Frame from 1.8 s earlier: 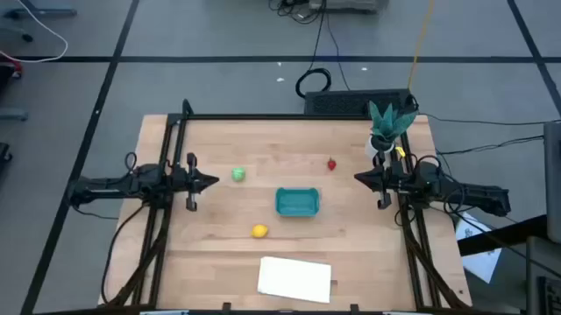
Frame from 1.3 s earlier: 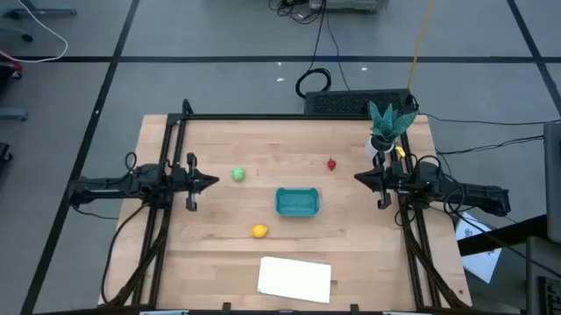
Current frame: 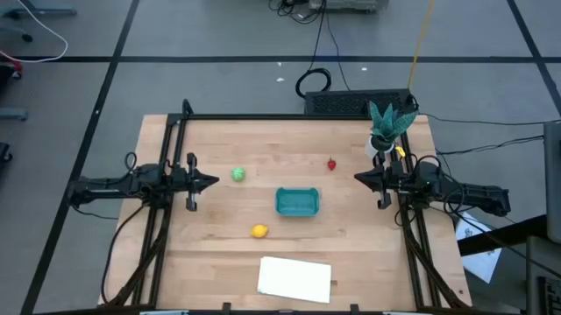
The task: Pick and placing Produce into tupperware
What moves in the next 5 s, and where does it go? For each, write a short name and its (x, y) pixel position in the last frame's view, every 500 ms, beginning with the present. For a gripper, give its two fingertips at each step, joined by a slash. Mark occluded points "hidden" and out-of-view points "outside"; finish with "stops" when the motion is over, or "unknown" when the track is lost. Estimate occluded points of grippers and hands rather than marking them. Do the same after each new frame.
robot's left gripper: (219, 179)/(219, 180) (219, 179)/(219, 180) (219, 179)/(219, 180) (219, 179)/(219, 180) (219, 179)/(219, 180) (219, 179)/(219, 180) (219, 179)/(219, 180) (219, 178)/(219, 179) (219, 178)/(219, 179) (218, 174)/(218, 175) (213, 166)/(214, 166)

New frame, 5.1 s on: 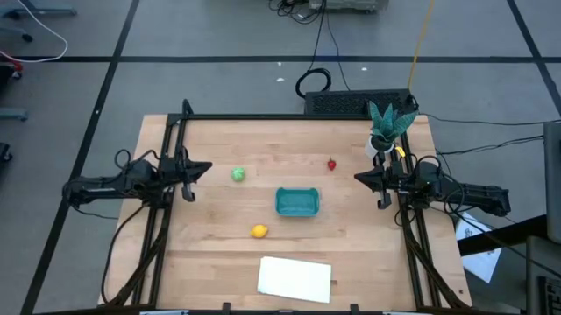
robot's left gripper: (212, 163)/(212, 164) (213, 164)/(213, 165) (206, 150)/(206, 151) (214, 143)/(214, 144) (220, 132)/(220, 133) (231, 129)/(231, 130) (232, 117)/(233, 117) (235, 121)/(235, 121) (241, 123)/(241, 123) (246, 130)/(246, 130) (238, 145)/(237, 146)

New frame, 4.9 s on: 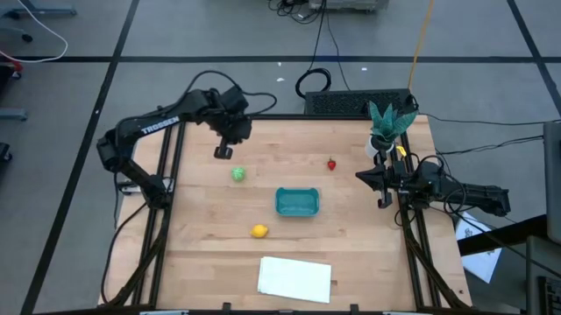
robot's left gripper: (241, 142)/(241, 143) (238, 151)/(238, 152) (238, 149)/(237, 150) (237, 149)/(237, 150) (236, 148)/(235, 154) (237, 145)/(235, 160) (239, 146)/(236, 162) (241, 159)/(233, 174) (244, 166)/(236, 180) stops

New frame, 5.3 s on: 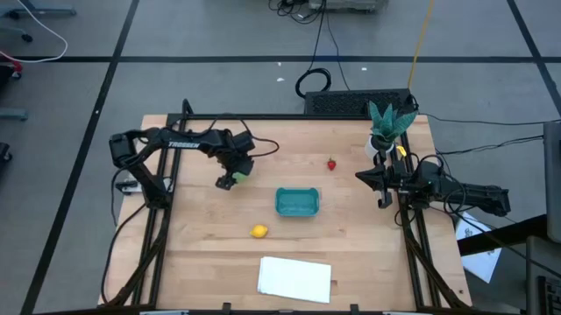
green toy cabbage: (239, 176) (240, 176) (240, 175) (239, 174) (242, 165) (246, 157) (250, 150) (250, 147) (247, 145) (244, 143) (248, 157)
robot's left gripper: (244, 169)/(237, 183) (244, 169)/(237, 183) (243, 170)/(238, 180) (242, 168)/(236, 179) (244, 160)/(239, 172) (250, 152)/(246, 164) (255, 143)/(251, 155) (253, 141)/(249, 154) (253, 138)/(249, 151) (250, 136)/(247, 150) (255, 151)/(251, 165)

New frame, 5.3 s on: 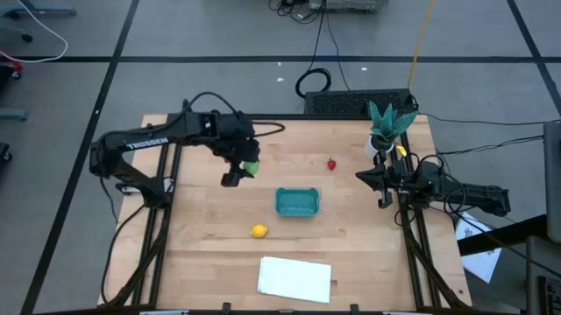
green toy cabbage: (251, 166) (259, 173) (274, 165) (292, 158) (297, 162) (296, 167) (293, 174) (292, 185) (295, 191) (297, 194) (293, 195)
robot's left gripper: (259, 162)/(254, 177) (265, 166)/(262, 180) (280, 160)/(277, 174) (301, 152)/(298, 166) (305, 161)/(300, 174) (303, 162)/(298, 175) (299, 169)/(293, 181) (297, 186)/(288, 196) (301, 190)/(292, 200) (305, 192)/(296, 202) (301, 195)/(291, 204)

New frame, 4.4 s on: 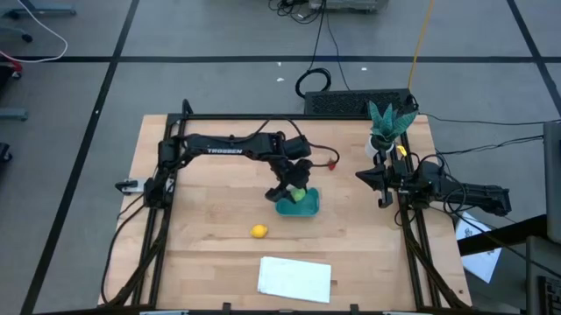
green toy cabbage: (298, 193) (294, 195) (290, 196) (288, 197) (290, 199) stops
robot's left gripper: (305, 192)/(296, 202) (301, 194)/(292, 204) (296, 194)/(288, 204) (294, 193)/(287, 204) (298, 198)/(289, 208) (298, 198)/(290, 208) (296, 200)/(288, 210) stops

